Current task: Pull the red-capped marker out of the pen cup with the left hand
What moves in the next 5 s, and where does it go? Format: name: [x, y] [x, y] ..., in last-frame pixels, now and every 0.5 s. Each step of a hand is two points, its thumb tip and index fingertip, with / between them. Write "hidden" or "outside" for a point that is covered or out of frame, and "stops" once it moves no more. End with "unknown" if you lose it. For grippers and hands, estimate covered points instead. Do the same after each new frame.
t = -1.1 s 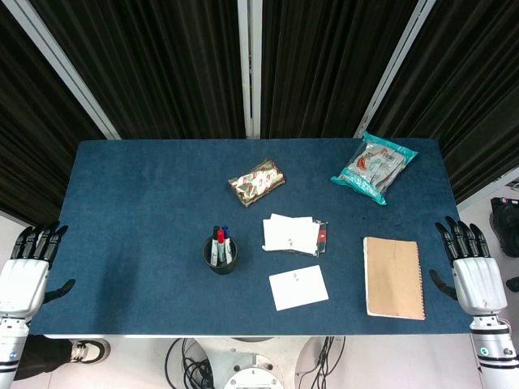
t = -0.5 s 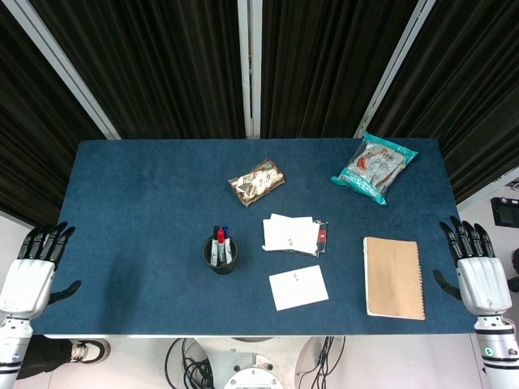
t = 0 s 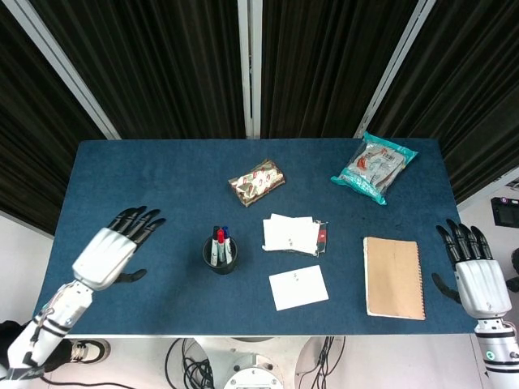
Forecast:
red-capped marker: [221, 246] [221, 246] [221, 246] [221, 246] [220, 246] [219, 247] [218, 247] [220, 248] [216, 244] [184, 227] [160, 236]
left robot hand: [146, 271]/[165, 220] [199, 259]/[224, 215] [219, 248]/[238, 218] [217, 243]/[227, 226] [217, 243]/[224, 232] [214, 243]/[220, 232] [212, 242]/[218, 232] [214, 244]/[219, 233] [209, 245]/[214, 233] [173, 229]/[176, 218] [150, 232]/[155, 218]

